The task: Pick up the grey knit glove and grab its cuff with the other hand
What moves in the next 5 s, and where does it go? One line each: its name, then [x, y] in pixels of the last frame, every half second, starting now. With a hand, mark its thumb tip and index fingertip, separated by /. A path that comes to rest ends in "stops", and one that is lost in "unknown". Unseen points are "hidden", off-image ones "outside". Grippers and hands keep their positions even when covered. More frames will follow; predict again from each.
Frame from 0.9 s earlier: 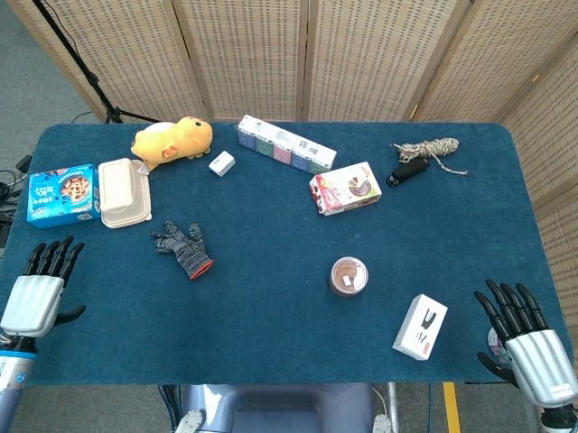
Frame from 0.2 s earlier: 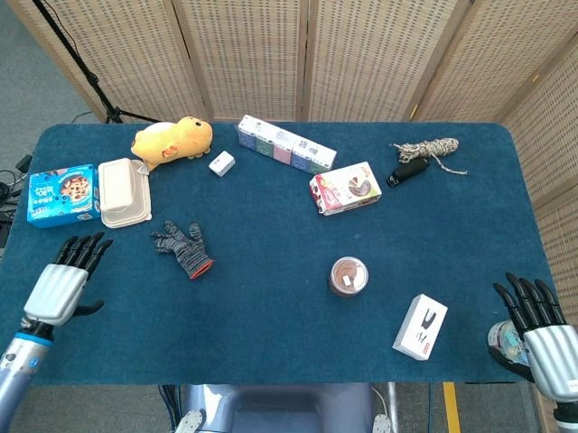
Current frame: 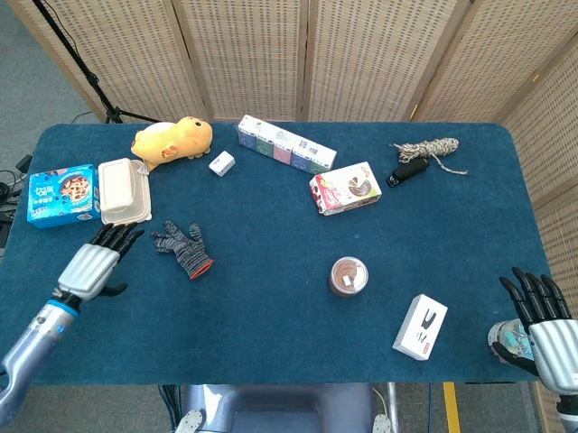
grey knit glove with red cuff: [184, 249] [184, 249] [185, 249] [191, 251] [216, 252] [248, 246] [278, 247] [292, 251] [294, 252] [293, 250] [297, 244]
left robot hand: [126, 286]/[144, 231] [167, 260]/[190, 213] [173, 253]/[191, 225] [178, 254]/[191, 231] [202, 253]/[218, 231] [233, 246]/[248, 225] [261, 247]/[276, 226] [275, 251]/[290, 231] [276, 253]/[291, 234] [275, 252]/[288, 232] [278, 247]/[292, 226]
right robot hand: [493, 344]/[500, 278] [507, 335]/[518, 269] [508, 333]/[522, 267] [507, 336]/[519, 270] [462, 357]/[443, 297] [412, 361]/[374, 314] [369, 357]/[325, 315] [344, 348]/[304, 306] [340, 333]/[302, 291] [345, 320]/[315, 281] [350, 321]/[322, 281]

